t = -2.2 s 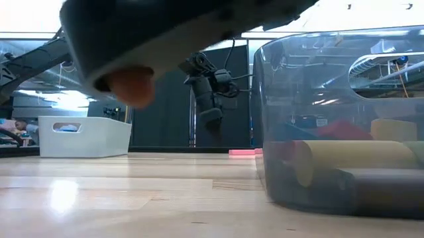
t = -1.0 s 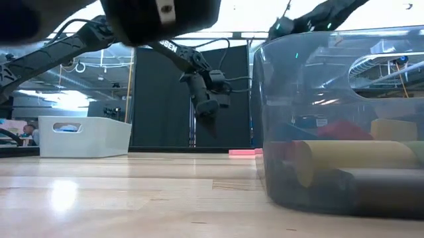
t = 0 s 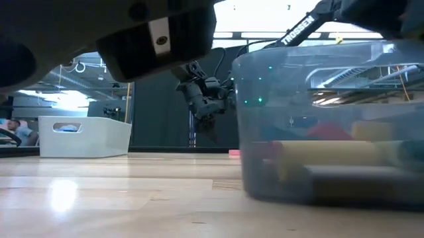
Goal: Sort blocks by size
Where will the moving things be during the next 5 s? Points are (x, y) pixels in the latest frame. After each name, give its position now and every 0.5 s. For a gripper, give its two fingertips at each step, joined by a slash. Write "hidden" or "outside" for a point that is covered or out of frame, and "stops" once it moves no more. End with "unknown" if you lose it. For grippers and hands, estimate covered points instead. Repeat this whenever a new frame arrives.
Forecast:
translucent gray bin: (347, 124) (343, 125) (344, 124) (341, 125) (331, 125) (321, 126) (319, 127) (319, 128) (323, 129) (332, 129) (342, 129)
robot's left gripper: (218, 143)/(218, 143) (215, 142)/(215, 142) (215, 138)/(215, 138) (215, 138)/(215, 138) (214, 139)/(214, 138) (212, 139)/(213, 139) (206, 139)/(206, 139) (204, 139)/(204, 139) stops
robot's right gripper: (244, 145)/(240, 143) (249, 144)/(244, 143) (266, 129)/(263, 129) (265, 143)/(258, 138) (262, 152)/(254, 147) (252, 149)/(246, 146) (235, 147)/(230, 147) (233, 152)/(230, 151) (226, 150)/(226, 147) (233, 151)/(235, 148) (241, 161)/(243, 159)

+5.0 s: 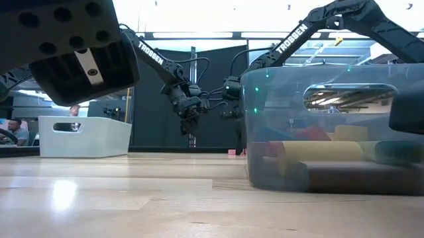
pink block: (241, 152) (241, 141) (269, 85) (294, 114) hidden hidden hidden hidden hidden hidden hidden
robot's left gripper: (201, 139)/(201, 138) (202, 138)/(202, 138) (211, 106)/(211, 106) (193, 24)/(194, 24) (133, 10)/(133, 9) (124, 61)/(124, 61) (120, 68)/(120, 68) (109, 63)/(109, 62) (101, 61)/(100, 60) (102, 56)/(101, 56) (102, 56)/(101, 55)
robot's right gripper: (241, 161)/(243, 159) (240, 154)/(241, 153) (253, 75)/(249, 80) (296, 87)/(286, 97) (276, 43)/(268, 51) (306, 43)/(305, 43) (334, 83)/(334, 83) (348, 55)/(348, 55) (349, 60)/(348, 60) stops

